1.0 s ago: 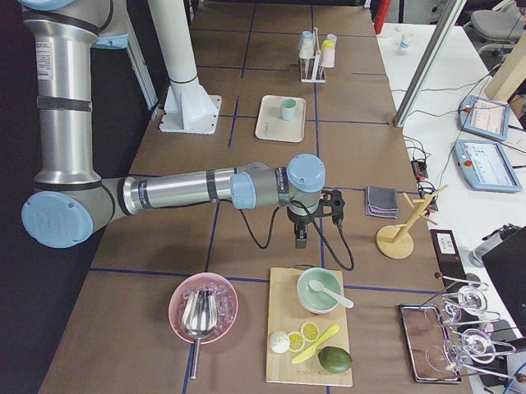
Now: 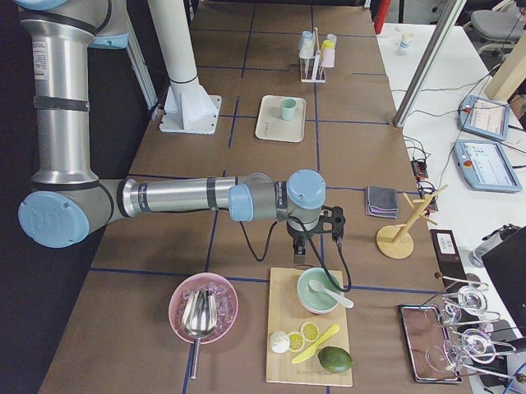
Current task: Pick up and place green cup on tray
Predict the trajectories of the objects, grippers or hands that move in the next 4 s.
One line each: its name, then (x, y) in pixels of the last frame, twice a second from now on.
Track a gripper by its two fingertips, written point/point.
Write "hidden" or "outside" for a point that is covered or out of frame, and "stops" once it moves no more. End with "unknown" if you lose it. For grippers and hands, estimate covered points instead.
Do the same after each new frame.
robot's right gripper: (299, 234)/(298, 263) (299, 249)/(298, 279) stops

